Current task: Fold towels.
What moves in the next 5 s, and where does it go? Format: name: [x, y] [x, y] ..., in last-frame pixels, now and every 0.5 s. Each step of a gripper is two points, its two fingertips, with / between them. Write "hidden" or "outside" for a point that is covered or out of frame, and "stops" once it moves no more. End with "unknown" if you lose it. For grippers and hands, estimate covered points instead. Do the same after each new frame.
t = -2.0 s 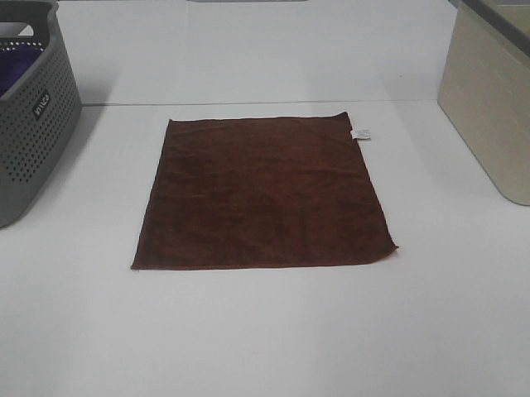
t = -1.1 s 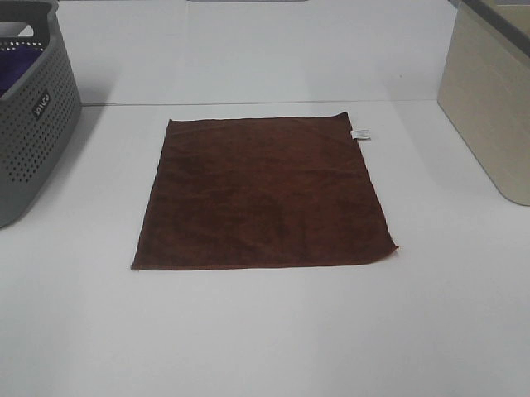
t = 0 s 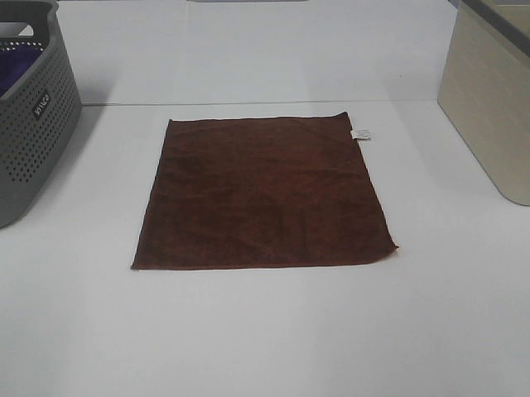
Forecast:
left gripper: outside outside outside outside outside outside outside outside [54, 243]/[1, 269] [104, 240]/[60, 265] [139, 232]/[97, 260]
right gripper: outside outside outside outside outside outside outside [460, 235]/[528, 259] [436, 220]/[500, 244] [405, 199]/[461, 221] [374, 203]/[420, 228]

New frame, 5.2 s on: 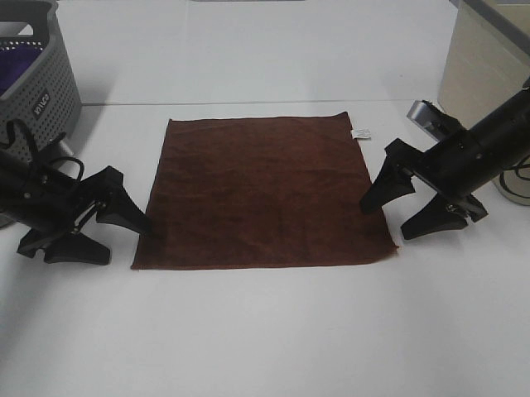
brown towel: [262, 195] [263, 195] [264, 192] [260, 194] [258, 235] [258, 232] [260, 202] [259, 194] [259, 190] [258, 188] [254, 187]
left gripper: [152, 228]/[110, 257] [172, 219]/[137, 252] [187, 230]/[167, 253] [172, 263]/[168, 270] [151, 318]/[144, 327] [153, 309]/[146, 318] [167, 209]/[162, 215] [173, 182]/[165, 191] [177, 169]/[165, 179] [175, 157]/[149, 171] [164, 154]/[128, 168]
right gripper: [362, 207]/[403, 233] [366, 201]/[403, 229] [351, 217]/[375, 235] [354, 236]/[363, 239] [368, 291]/[376, 296] [367, 276]/[375, 282] [360, 186]/[366, 191] [351, 167]/[361, 175] [342, 160]/[357, 171] [343, 149]/[370, 166] [351, 143]/[392, 164]

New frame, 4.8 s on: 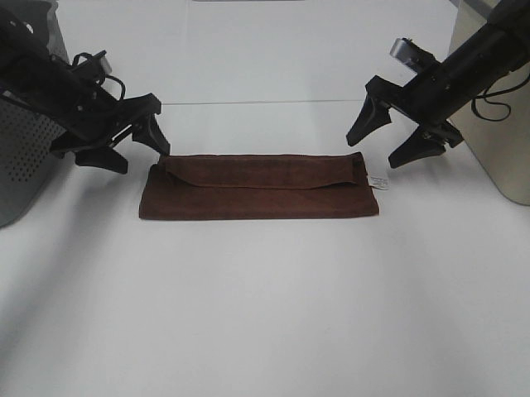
brown towel: [258, 188] [247, 187] [235, 185] [230, 183] [241, 177] [256, 180] [259, 181] stops
left gripper: [169, 151]/[127, 168] [157, 157]/[130, 169] [146, 163]/[132, 170] [156, 157]/[152, 160] [208, 126]/[204, 129] [280, 136]/[266, 146] [315, 117]/[282, 144] [236, 84]/[203, 102] [202, 111]/[165, 126] [202, 111]/[165, 126] [202, 115]/[164, 129]
right gripper: [349, 141]/[391, 163] [352, 146]/[395, 167] [355, 150]/[399, 170] [357, 153]/[402, 173] [357, 153]/[402, 173] [356, 152]/[400, 174] [353, 151]/[397, 175] [287, 133]/[324, 162] [227, 127]/[262, 156] [274, 135]/[306, 161] [300, 147]/[336, 166]

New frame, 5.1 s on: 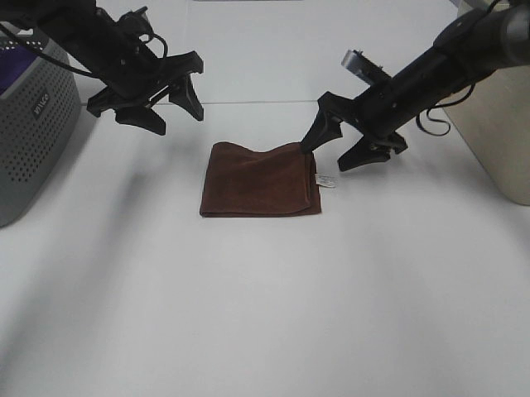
left gripper: [202, 116]/[164, 130] [176, 69]/[132, 83] outside outside outside outside outside outside outside outside outside
right gripper: [303, 149]/[340, 166] [353, 109]/[403, 122] [440, 105]/[507, 113] outside outside outside outside outside outside outside outside

